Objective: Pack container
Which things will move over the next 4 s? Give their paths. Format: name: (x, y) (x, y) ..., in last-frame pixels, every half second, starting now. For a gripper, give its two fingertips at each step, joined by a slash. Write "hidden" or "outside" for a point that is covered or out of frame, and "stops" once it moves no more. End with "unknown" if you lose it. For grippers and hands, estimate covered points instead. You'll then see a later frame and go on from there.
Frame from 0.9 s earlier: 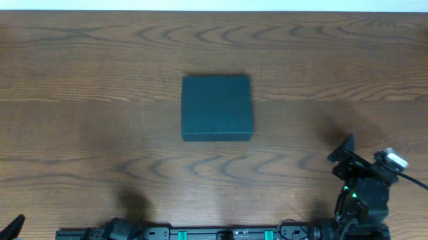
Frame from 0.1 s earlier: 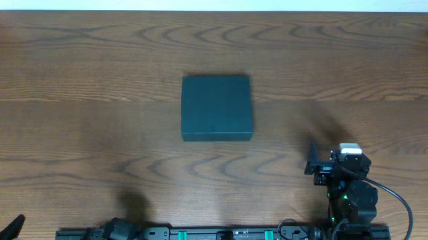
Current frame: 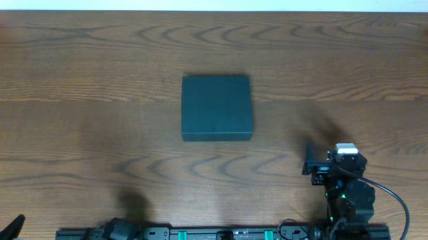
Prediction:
left gripper: (9, 239)/(23, 215) (9, 239)/(23, 215) (9, 239)/(23, 215) (37, 205)/(61, 187) (66, 170)/(99, 160) (94, 135)/(137, 133) (97, 137)/(139, 136) stops

